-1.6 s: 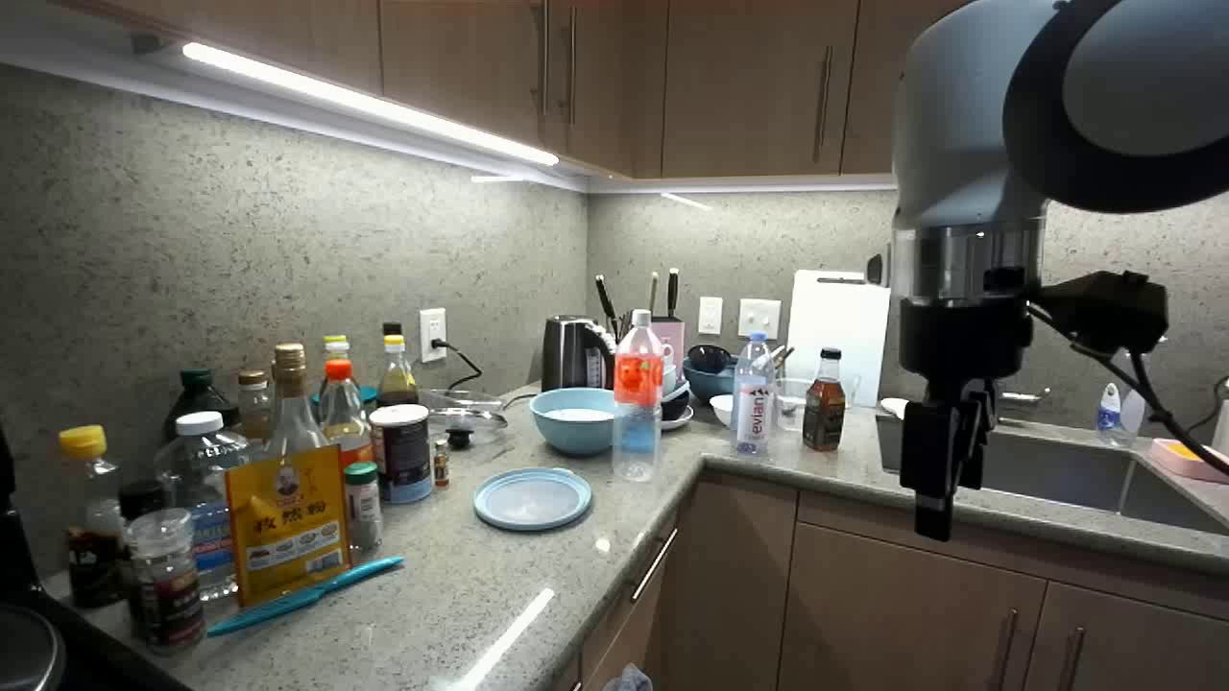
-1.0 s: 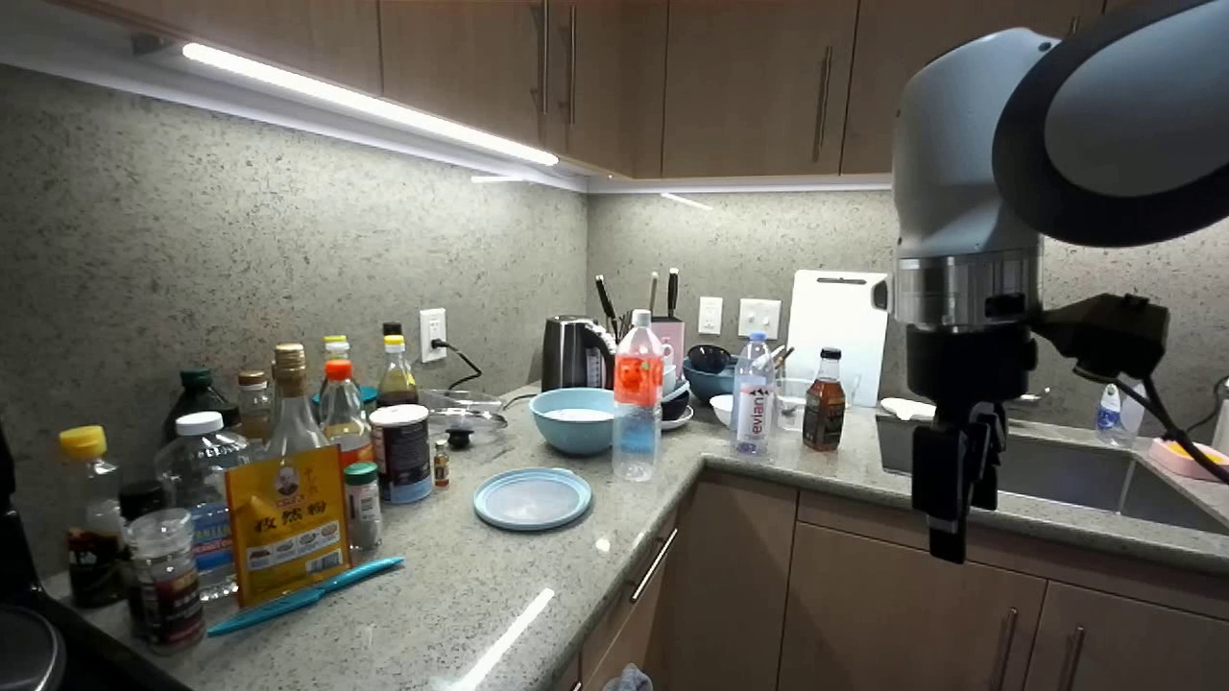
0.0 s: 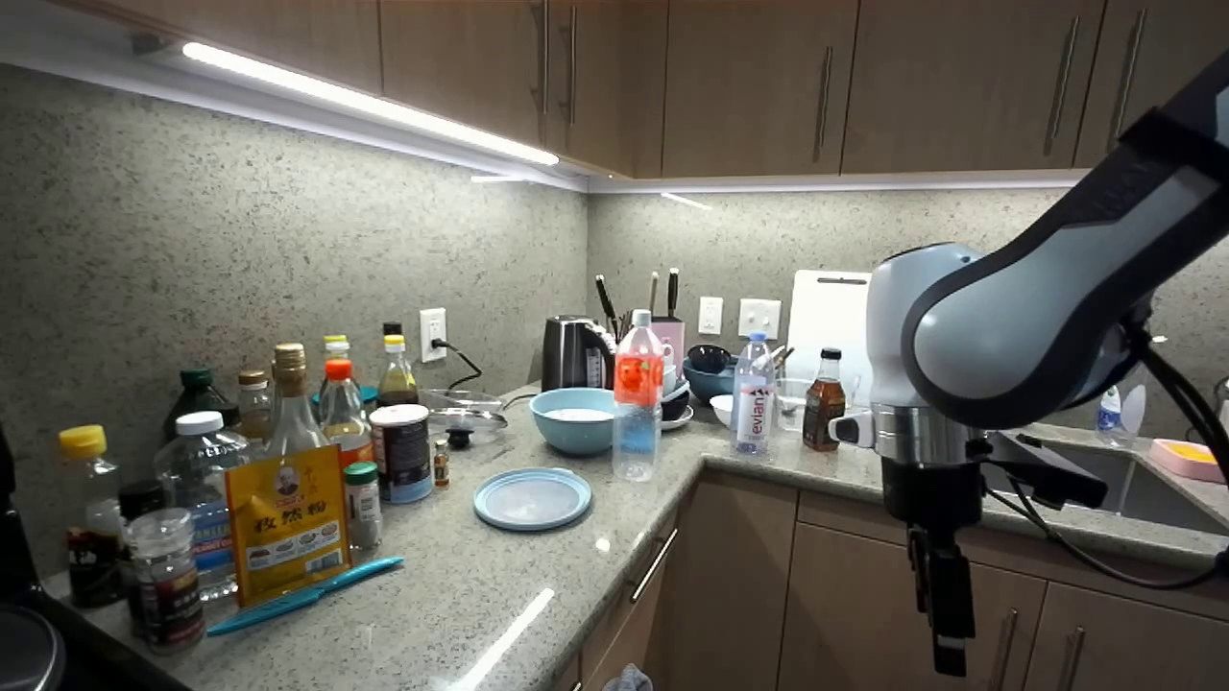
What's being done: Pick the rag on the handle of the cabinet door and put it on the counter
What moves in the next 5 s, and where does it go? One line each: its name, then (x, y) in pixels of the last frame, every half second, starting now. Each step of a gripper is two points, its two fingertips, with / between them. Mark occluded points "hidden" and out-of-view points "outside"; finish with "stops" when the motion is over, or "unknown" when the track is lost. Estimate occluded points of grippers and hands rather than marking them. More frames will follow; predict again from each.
gripper: (932, 614)/(950, 670) (914, 612)/(929, 667) (788, 678)/outside outside outside outside outside outside outside outside outside

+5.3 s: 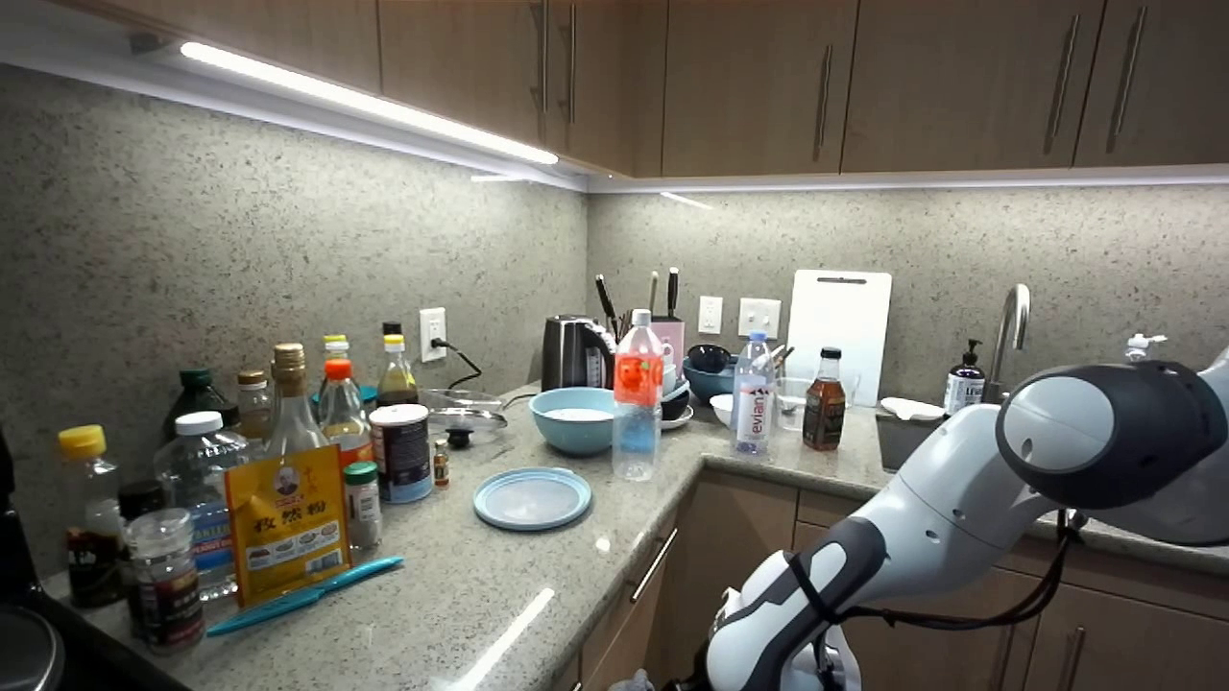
gripper: outside (671, 687)/outside (665, 670)/(632, 687) (663, 670)/(631, 687) (647, 677)/outside outside outside outside outside outside (658, 689)/outside

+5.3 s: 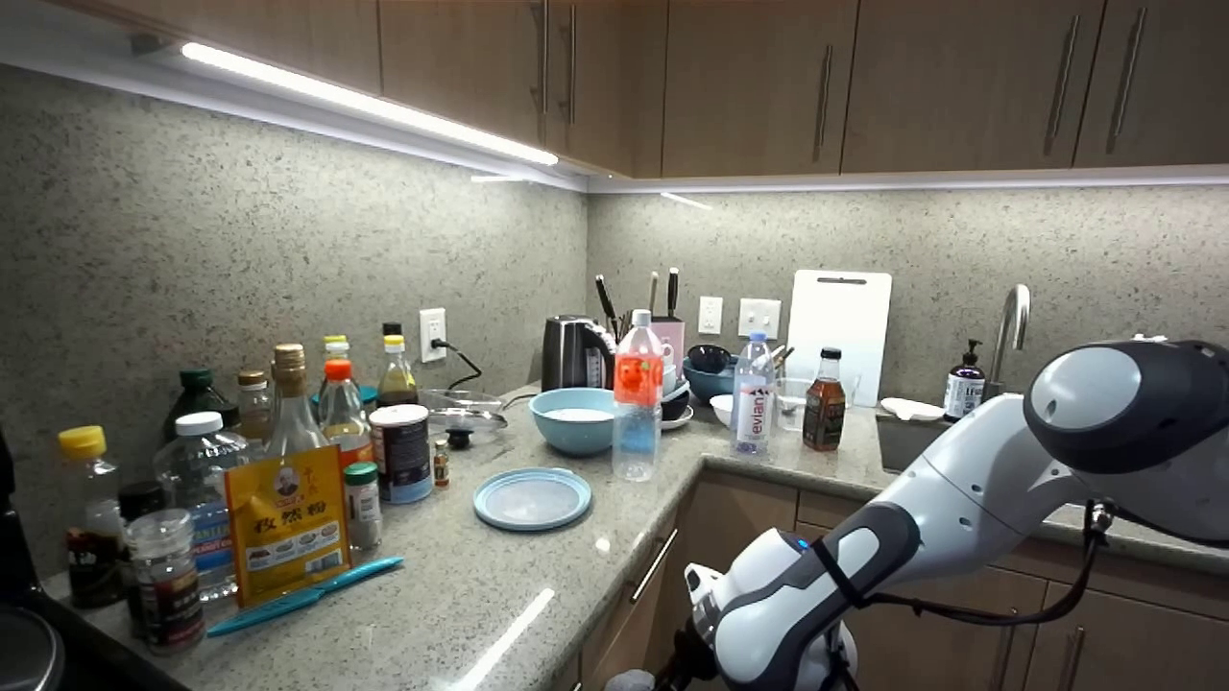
grey cloth rag: (630, 683) (628, 682) (626, 685) (630, 687) (628, 685) (629, 673) (629, 658) (630, 664) (634, 666) (645, 628) (590, 576)
gripper: (659, 685)/outside (657, 684)/outside outside outside outside (627, 636)/(625, 637) (625, 594)/(623, 594) (622, 622)/(618, 623) (637, 660)/(632, 661) (636, 560)/(631, 560) (610, 488)/(606, 488)

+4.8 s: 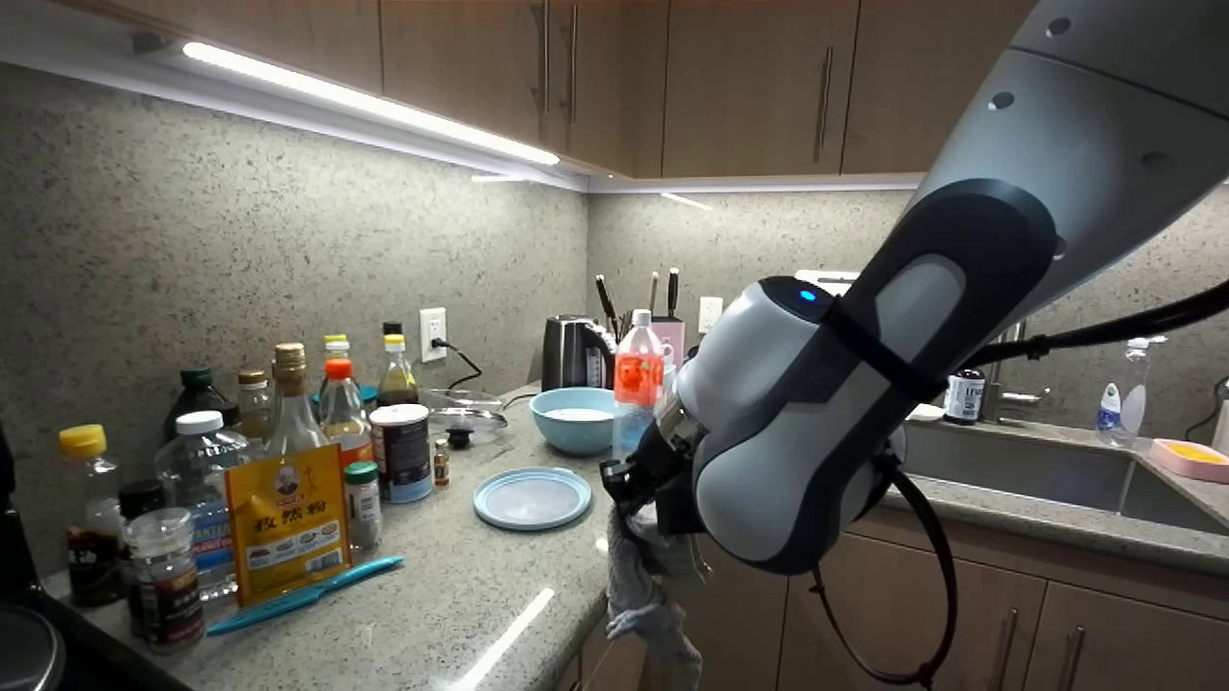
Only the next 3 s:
grey cloth rag: (651, 593) (499, 551) (396, 563) (411, 622) (429, 616) stops
gripper: (626, 512)/(621, 512) (533, 462)/(528, 462) (402, 468)/(396, 468) (474, 583)/(469, 584) (524, 597)/(500, 599) (547, 592)/(493, 600) (547, 592)/(493, 600)

